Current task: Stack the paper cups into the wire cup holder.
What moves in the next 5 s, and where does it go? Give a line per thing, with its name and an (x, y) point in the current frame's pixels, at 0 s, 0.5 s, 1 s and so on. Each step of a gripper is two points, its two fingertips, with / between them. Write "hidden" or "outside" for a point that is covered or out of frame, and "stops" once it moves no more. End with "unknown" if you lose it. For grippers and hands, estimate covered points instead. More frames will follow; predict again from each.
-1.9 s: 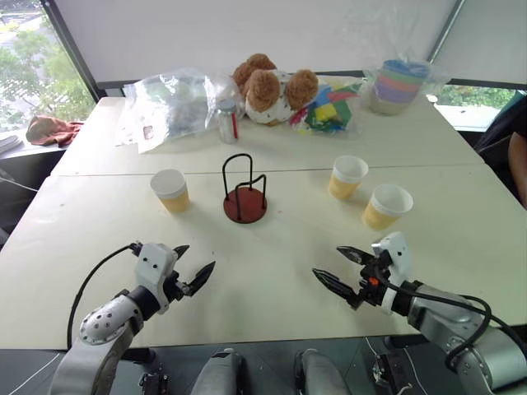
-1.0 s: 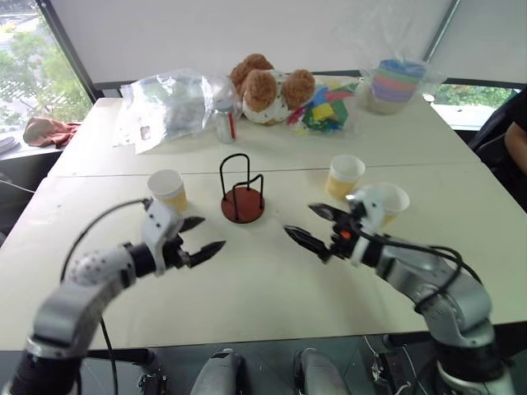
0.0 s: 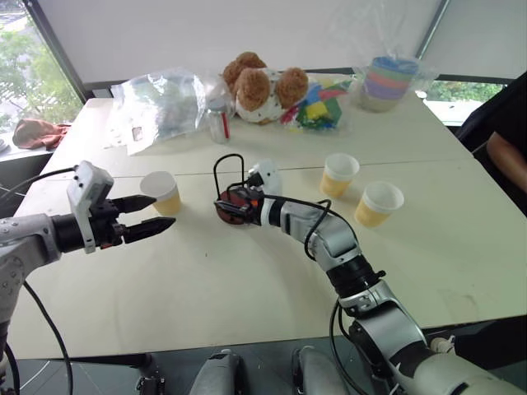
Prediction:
wire cup holder with round brown base: (238, 196) (251, 201) (270, 227) (275, 234) (281, 242) stops
yellow and white paper cup: (381, 205) (381, 205) (381, 205) (381, 205) (381, 205) (381, 205) (381, 205) (383, 199) (359, 182) (308, 195) (292, 211)
left gripper: (157, 199)/(176, 220) (172, 204)/(188, 226) (186, 207)/(200, 230) (195, 209)/(207, 233) (203, 212)/(215, 236) (206, 215)/(211, 244) (217, 204)/(221, 235) (220, 199)/(225, 231) (215, 205)/(220, 238) stops
right gripper: (231, 191)/(213, 202) (243, 206)/(237, 212) (268, 234)/(266, 248) (277, 237)/(277, 265) (287, 239)/(289, 281) (364, 201)/(355, 239) (388, 195)/(381, 227) (386, 200)/(378, 218) (366, 182)/(357, 197) (321, 192)/(311, 212) (320, 183)/(313, 204)

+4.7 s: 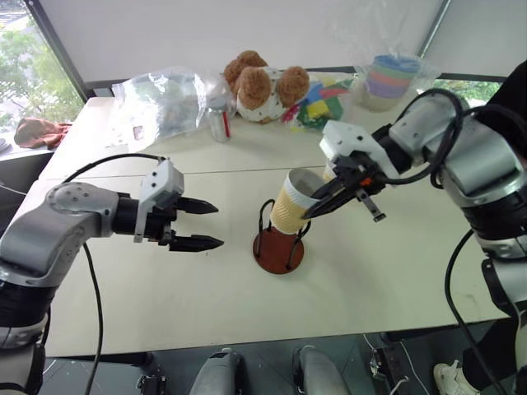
yellow and white paper cup: (297, 200) (288, 218) (278, 237) stops
yellow and white paper cup: (341, 175) (341, 175) (341, 175) (337, 169) (339, 162) (304, 193) (289, 214) (282, 227) stops
yellow and white paper cup: hidden hidden (163, 193) (163, 193) (163, 193) (163, 193) (163, 193) (163, 193) (163, 193) (163, 193) (205, 171)
left gripper: (219, 211)/(225, 243) (217, 204)/(223, 236) (214, 197)/(221, 229) (214, 195)/(220, 226) (214, 197)/(221, 229) (212, 200)/(219, 231) (213, 198)/(220, 230) (204, 192)/(211, 224) (159, 171)/(167, 203) (152, 172)/(156, 202) (193, 158)/(199, 183)
right gripper: (310, 197)/(301, 217) (326, 174)/(321, 195) (342, 151)/(342, 172) (341, 160)/(340, 174) (341, 161)/(337, 170) (318, 191)/(314, 204) (302, 200)/(307, 220) (292, 178)/(308, 211) (297, 112)/(299, 157) (307, 156)/(293, 192) (328, 171)/(315, 208)

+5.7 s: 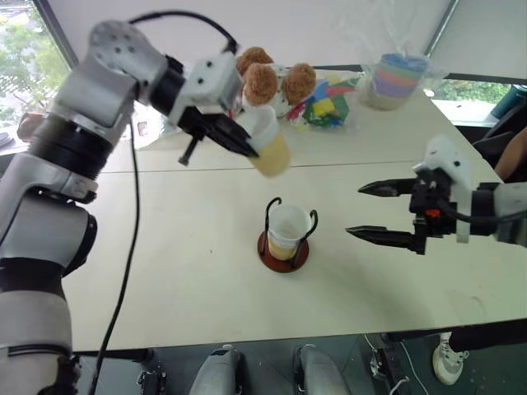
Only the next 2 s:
yellow and white paper cup: (263, 142) (285, 180) (291, 207) (290, 224) (291, 224)
left gripper: (251, 138)/(259, 156) (273, 177)/(277, 194) (296, 182)/(282, 207) (279, 168)/(266, 197) (212, 151)/(233, 171)
right gripper: (357, 191)/(345, 230) (372, 199)/(354, 237) (373, 204)/(354, 240) (377, 206)/(354, 234) (384, 198)/(357, 216)

